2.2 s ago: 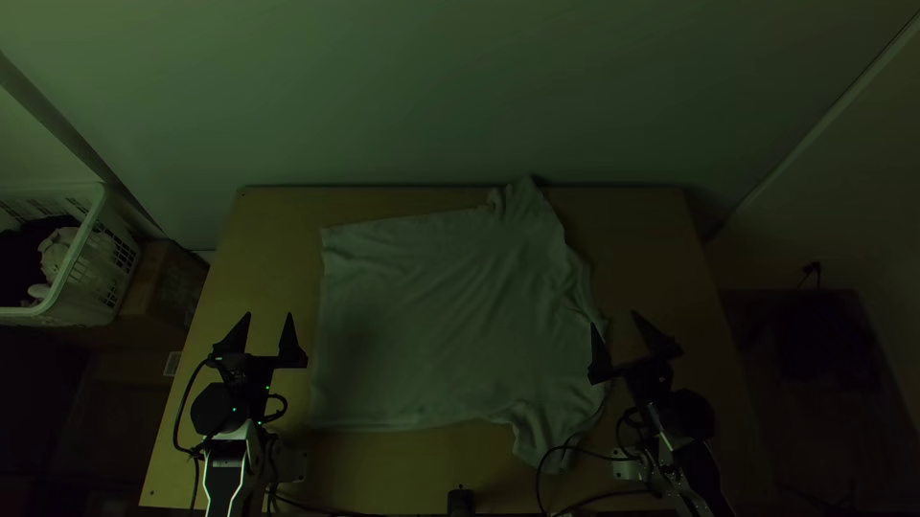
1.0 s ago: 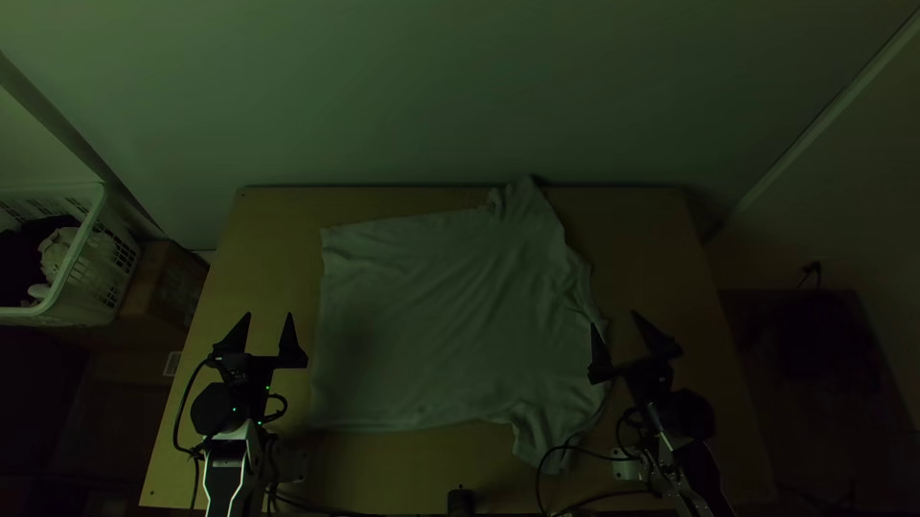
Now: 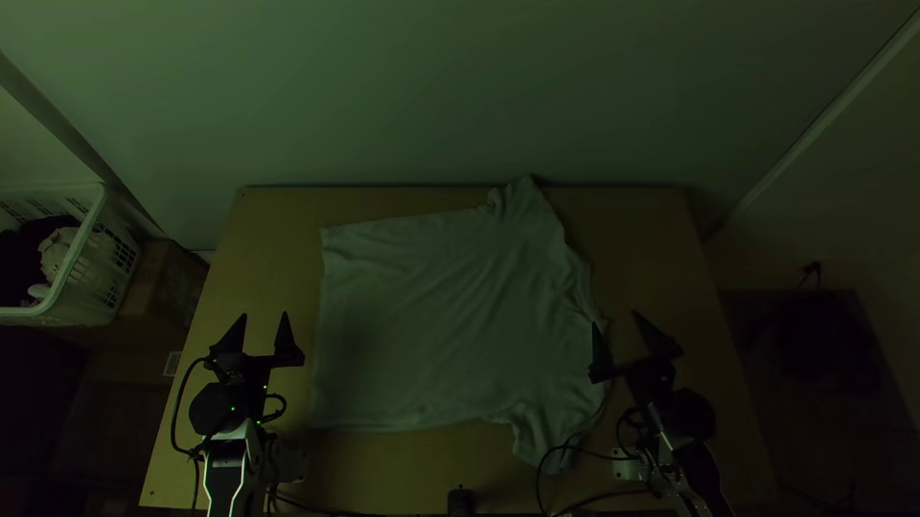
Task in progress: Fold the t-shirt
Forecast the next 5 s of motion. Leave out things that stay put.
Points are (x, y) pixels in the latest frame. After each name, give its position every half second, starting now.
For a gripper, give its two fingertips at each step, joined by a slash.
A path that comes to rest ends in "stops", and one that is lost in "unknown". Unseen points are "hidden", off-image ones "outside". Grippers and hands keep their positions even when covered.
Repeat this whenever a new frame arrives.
robot's left gripper: (246, 314)/(291, 313) (246, 320)/(290, 318) (239, 313)/(285, 310) (226, 270)/(274, 266) (246, 215)/(291, 211) (266, 203)/(307, 198) (293, 207)/(329, 199) (298, 211)/(333, 203) (302, 213)/(336, 205) (306, 211)/(339, 204) (306, 225)/(339, 218)
robot's right gripper: (590, 322)/(633, 310) (596, 320)/(638, 311) (608, 313)/(653, 306) (606, 260)/(654, 253) (590, 197)/(634, 193) (573, 186)/(611, 189) (558, 192)/(592, 197) (548, 203)/(580, 209) (540, 212)/(571, 218) stops

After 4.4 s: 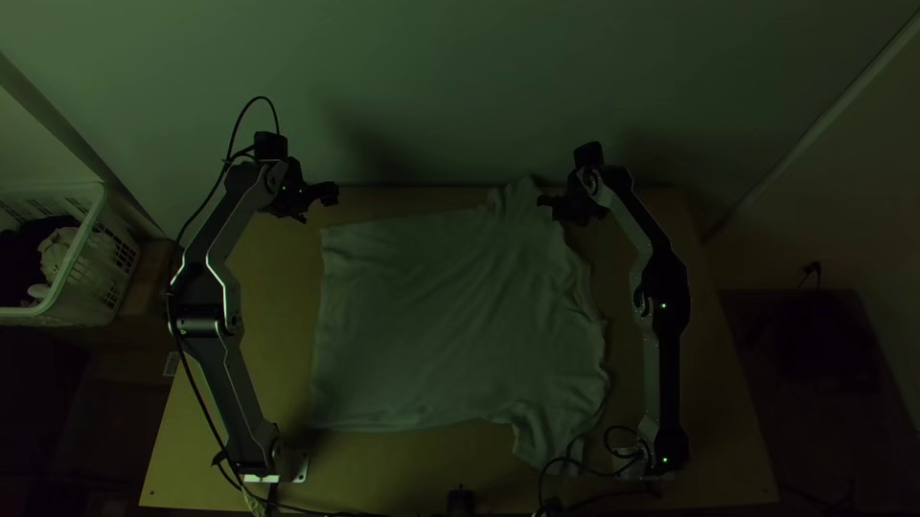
light grey t-shirt: (460, 322) (460, 322) (460, 322) (460, 322) (460, 322) (460, 322) (462, 323) (463, 326) (463, 331) (464, 337) (464, 341)
robot's left gripper: (304, 209)/(338, 201) (306, 224)/(339, 217) (308, 230)/(341, 223) (312, 236)/(345, 230) (310, 229)/(342, 223) (296, 229)/(329, 221) (299, 214)/(333, 207) (316, 234)/(316, 234) (302, 248)/(331, 242) (316, 262)/(316, 262) (314, 275)/(314, 275)
robot's right gripper: (539, 214)/(569, 220) (537, 214)/(568, 220) (537, 214)/(568, 220) (539, 214)/(569, 220) (543, 212)/(574, 219) (551, 211)/(582, 219) (558, 203)/(590, 211) (560, 216)/(592, 223) (560, 231)/(593, 237) (558, 249)/(591, 255) (561, 269)/(595, 274)

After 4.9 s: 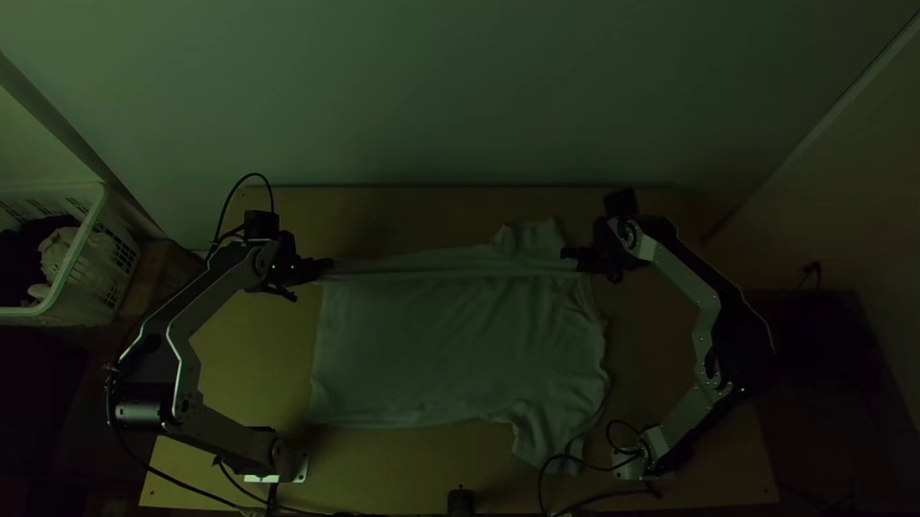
robot's left gripper: (315, 274)/(315, 274) (312, 283)/(318, 282) (300, 288)/(334, 281) (298, 287)/(332, 280) (293, 296)/(328, 289) (281, 321)/(319, 315) (274, 373)/(315, 369) (275, 395)/(317, 398) (275, 395)/(317, 398) (282, 407)/(323, 414) (282, 414)/(323, 422)
robot's right gripper: (560, 265)/(594, 270) (562, 283)/(595, 288) (561, 291)/(594, 295) (572, 289)/(607, 295) (586, 292)/(623, 300) (595, 327)/(635, 336) (595, 365)/(636, 371) (597, 396)/(638, 399) (587, 397)/(627, 397) (582, 392)/(620, 393) (581, 389)/(620, 391)

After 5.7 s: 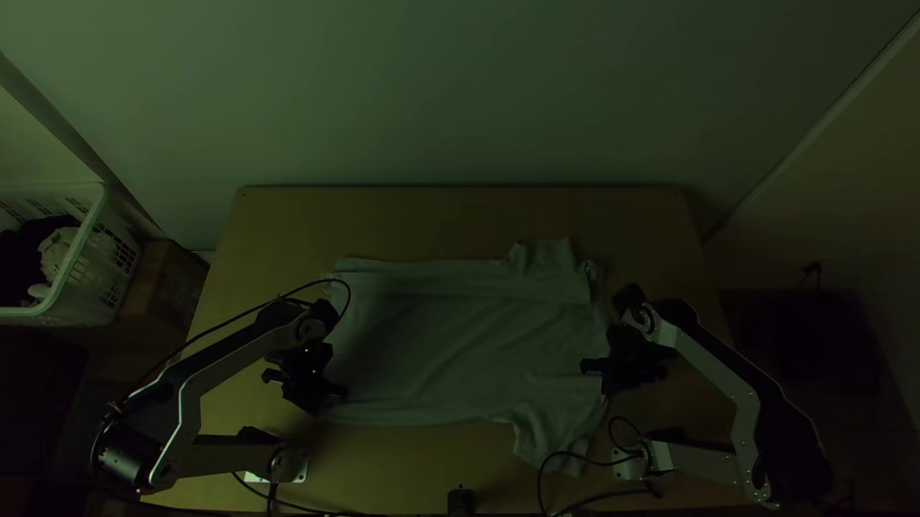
light grey t-shirt: (467, 345) (468, 335) (468, 326) (469, 316) (469, 304) (469, 297) stops
robot's left gripper: (292, 408)/(331, 418) (291, 384)/(331, 391) (294, 339)/(334, 343) (298, 307)/(336, 309) (320, 280)/(326, 281) (324, 268)/(324, 268) (311, 264)/(346, 266) (318, 262)/(349, 257) (308, 276)/(335, 265) (306, 296)/(326, 283) (313, 296)/(332, 284)
robot's right gripper: (582, 389)/(620, 391) (591, 383)/(631, 387) (592, 360)/(632, 363) (589, 335)/(628, 337) (581, 302)/(619, 304) (575, 276)/(611, 280) (573, 272)/(608, 277) (583, 256)/(620, 261) (603, 236)/(644, 243) (615, 225)/(657, 234) (617, 228)/(660, 237)

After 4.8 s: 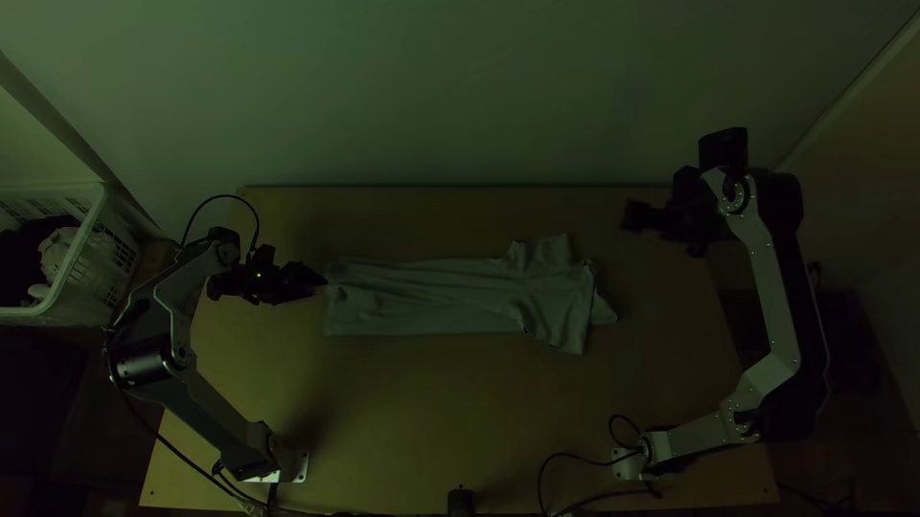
light grey t-shirt: (469, 296) (469, 296) (469, 296) (469, 296) (419, 296) (374, 295) (365, 292) (380, 291) (404, 290) (421, 292) (428, 293)
robot's left gripper: (309, 296)/(328, 283) (334, 294)/(354, 284) (351, 290)/(377, 284) (339, 288)/(367, 283) (287, 293)/(316, 283) (233, 284)/(267, 274) (222, 266)/(262, 259) (266, 237)/(309, 237) (336, 231)/(378, 235) (391, 246)/(432, 251) (421, 253)/(461, 259)
robot's right gripper: (617, 224)/(659, 234) (616, 233)/(658, 242) (616, 237)/(658, 246) (616, 238)/(657, 247) (620, 242)/(660, 252) (622, 238)/(663, 248) (624, 239)/(665, 249) (630, 245)/(671, 256) (638, 249)/(680, 261) (638, 262)/(680, 275) (637, 268)/(679, 280)

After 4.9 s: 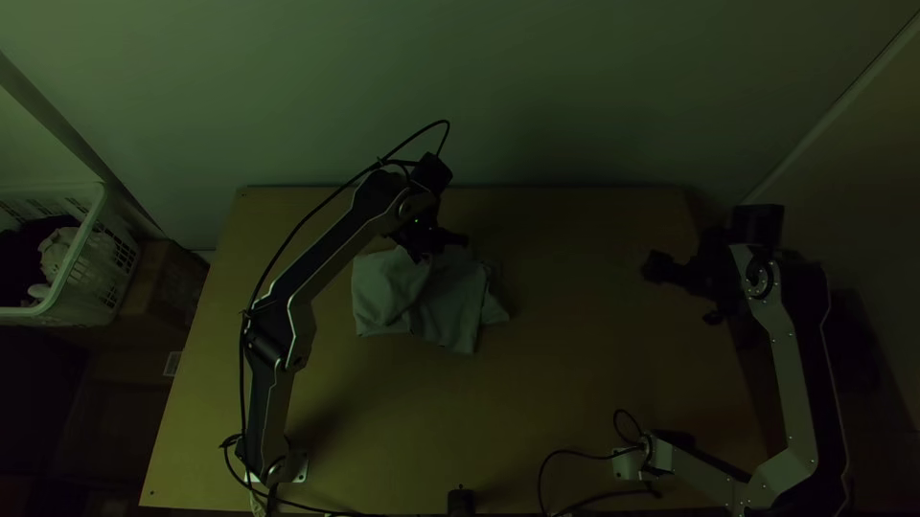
robot's left gripper: (416, 249)/(456, 255) (447, 262)/(484, 272) (475, 263)/(511, 277) (437, 238)/(473, 249) (409, 224)/(447, 234) (328, 209)/(374, 212) (240, 230)/(289, 223) (178, 256)/(232, 244) (185, 297)/(235, 284) (217, 315)/(263, 305) (233, 322)/(278, 315)
robot's right gripper: (638, 266)/(679, 279) (636, 275)/(678, 288) (633, 282)/(674, 294) (623, 273)/(663, 282) (610, 263)/(652, 268) (634, 238)/(682, 234) (675, 242)/(737, 234) (725, 277)/(798, 274) (702, 297)/(770, 295) (658, 296)/(713, 293) (631, 306)/(675, 307)

